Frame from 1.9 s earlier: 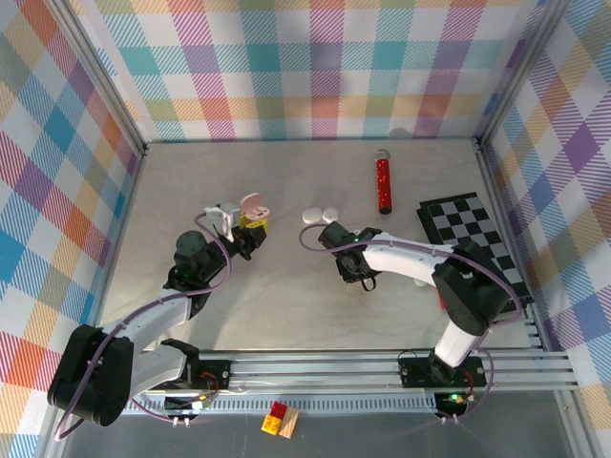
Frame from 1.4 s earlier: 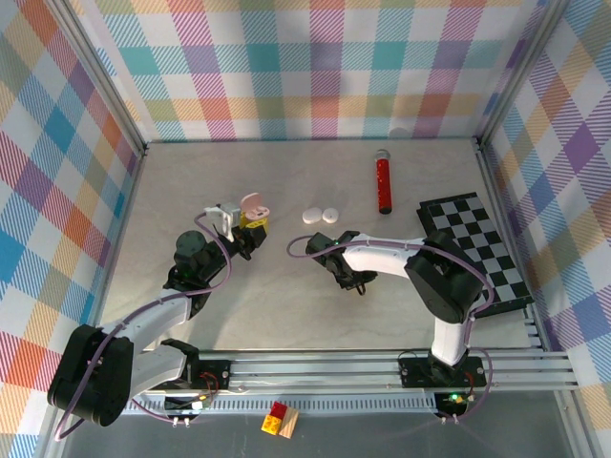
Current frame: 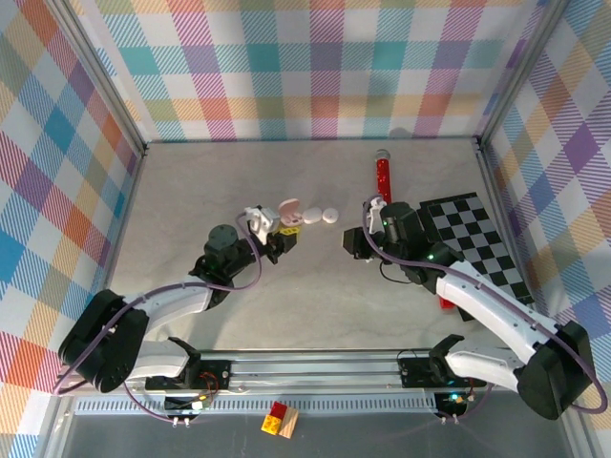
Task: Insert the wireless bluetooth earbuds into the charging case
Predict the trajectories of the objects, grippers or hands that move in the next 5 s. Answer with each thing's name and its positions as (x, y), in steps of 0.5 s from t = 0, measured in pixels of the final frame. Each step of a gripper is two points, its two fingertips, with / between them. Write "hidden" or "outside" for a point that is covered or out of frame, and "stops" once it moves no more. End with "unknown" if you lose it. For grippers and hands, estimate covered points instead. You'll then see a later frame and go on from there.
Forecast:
pink charging case: (291, 213) (303, 216) (315, 219) (322, 221) (323, 221) (323, 221) (322, 224) stops
robot's left gripper: (291, 219)/(299, 227) (311, 223)/(318, 233) (317, 227)/(324, 237) stops
robot's right gripper: (343, 237)/(347, 237) (322, 229)/(325, 228) (318, 226)/(321, 225) (317, 226)/(319, 226) (316, 226)/(320, 226) (319, 226)/(325, 225) (321, 211)/(332, 207) (316, 214)/(329, 211) (320, 222)/(332, 218) (313, 214)/(325, 209) (318, 223)/(330, 218)

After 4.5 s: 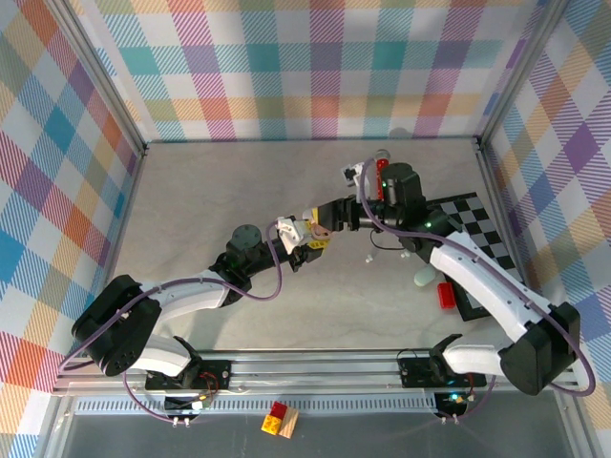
pink charging case: (322, 227) (324, 227) (321, 222) (320, 220) (322, 222) (339, 231) (346, 233) (343, 228) stops
robot's left gripper: (322, 229)/(328, 240) (322, 226)/(327, 237) (322, 220)/(329, 231) (323, 219)/(329, 229) (319, 215)/(331, 234) (301, 223)/(322, 252) (300, 227)/(321, 255) (301, 227)/(321, 255) (301, 228)/(322, 257) (305, 234)/(324, 262) (306, 234)/(324, 262)
robot's right gripper: (313, 213)/(325, 209) (318, 223)/(330, 218) (325, 221)/(335, 224) (319, 216)/(323, 220) (321, 215)/(323, 218) (347, 221)/(351, 225) (346, 228)/(352, 231) (342, 215)/(355, 223) (386, 228)/(409, 242) (421, 263)/(440, 282) (419, 265)/(435, 282)

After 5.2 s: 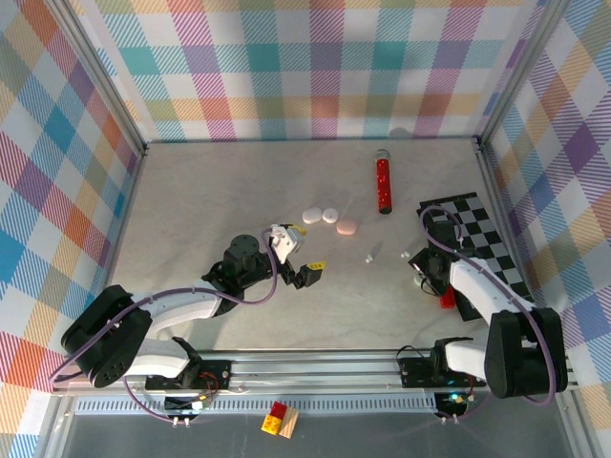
mint green charging case: (424, 277) (424, 277) (424, 277) (419, 272) (410, 262) (402, 253) (397, 249) (393, 246) (388, 243) (378, 235) (365, 226)
robot's left gripper: (306, 234)/(324, 262) (306, 234)/(324, 262) (306, 233)/(325, 261) (310, 233)/(328, 261) (334, 235)/(352, 263) (365, 238)/(381, 268) (372, 238)/(383, 260) (381, 238)/(389, 258) (382, 238)/(388, 251) (379, 243)/(384, 253) (355, 223)/(361, 233)
robot's right gripper: (419, 265)/(433, 282) (418, 268)/(432, 284) (421, 267)/(433, 281) (421, 265)/(430, 275) (413, 250)/(420, 260) (399, 242)/(406, 251) (390, 237)/(396, 247) (386, 233)/(391, 243) (385, 233)/(389, 244) (386, 226)/(400, 245) (384, 218)/(396, 230)

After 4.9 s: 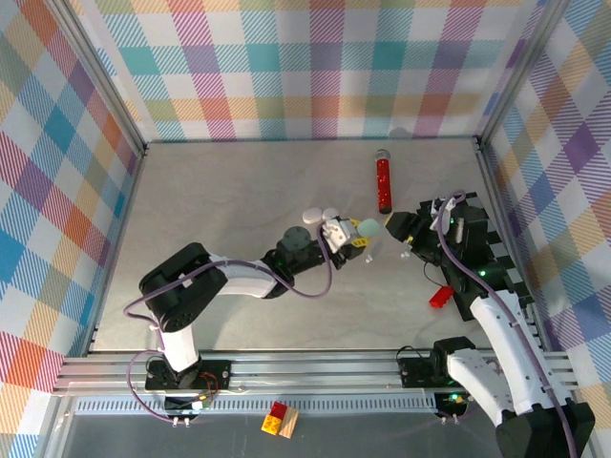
mint green charging case: (368, 228) (357, 219) (360, 222) (360, 219) (358, 215) (358, 215) (357, 214) (357, 214) (357, 214) (358, 215) (360, 221)
robot's left gripper: (362, 228)/(368, 238) (353, 219)/(358, 230) (356, 222)/(360, 233) (357, 220)/(361, 231) (354, 213)/(363, 236) (356, 216)/(363, 232) (358, 213)/(365, 228) (358, 211)/(365, 227) (359, 214)/(364, 225) (359, 215)/(364, 226) (360, 218)/(363, 230)
robot's right gripper: (387, 221)/(403, 233) (370, 216)/(373, 231) (367, 214)/(367, 224) (366, 220)/(366, 222) (366, 214)/(365, 217) (366, 213)/(365, 216) (365, 212)/(365, 215) (365, 213)/(364, 216) (365, 214)/(364, 217) (365, 215)/(364, 219) (367, 208)/(373, 220)

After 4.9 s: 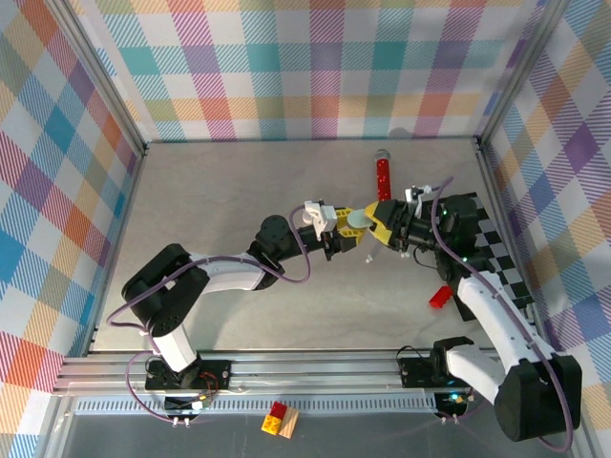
mint green charging case: (360, 219) (359, 229) (359, 234) (358, 232) (355, 230) (346, 227) (332, 224) stops
robot's left gripper: (360, 218)/(364, 229) (359, 229)/(361, 240) (359, 235)/(360, 246) (358, 234)/(359, 245) (356, 236)/(357, 247) (349, 236)/(351, 247) (331, 229)/(333, 239) stops
robot's right gripper: (366, 211)/(369, 224) (354, 232)/(372, 217) (355, 241)/(375, 215) (358, 237)/(381, 210) (363, 221)/(390, 198) (366, 231)/(395, 206) (386, 226)/(409, 229) (376, 249)/(385, 255) (367, 248)/(375, 254) (366, 252)/(373, 257) (367, 254)/(371, 257)

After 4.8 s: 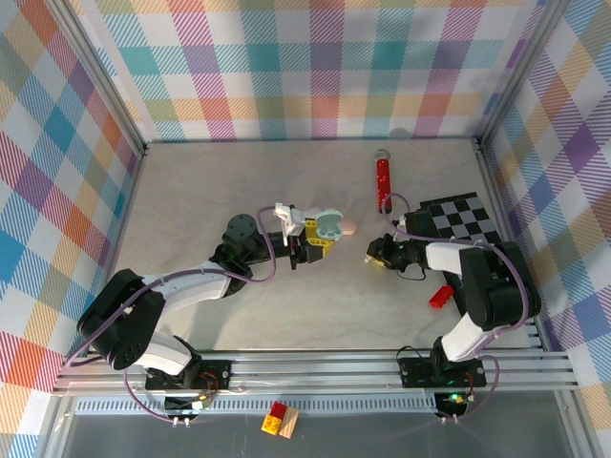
mint green charging case: (329, 224) (328, 221) (326, 217) (320, 214) (312, 212) (304, 210) (297, 206) (293, 204) (272, 194) (251, 184) (249, 184)
mint green earbud: (368, 259) (360, 263) (352, 267) (343, 271) (333, 275) (329, 277) (329, 277) (328, 284) hidden hidden hidden
robot's left gripper: (330, 231)/(333, 241) (330, 231)/(333, 241) (327, 222)/(332, 232) (326, 220)/(331, 229) (313, 215)/(319, 223) (301, 212)/(308, 221) (296, 211)/(303, 219) (295, 210)/(302, 218) (282, 205)/(289, 211) (249, 190)/(258, 194) (249, 190)/(258, 194)
robot's right gripper: (366, 253)/(371, 257) (367, 254)/(370, 256) (379, 249)/(381, 250) (379, 249)/(385, 252) (349, 252)/(364, 255) (323, 254)/(336, 256) (316, 269)/(329, 270) (316, 277)/(328, 278) (321, 276)/(334, 273) (318, 289)/(329, 279) (322, 291)/(328, 284)

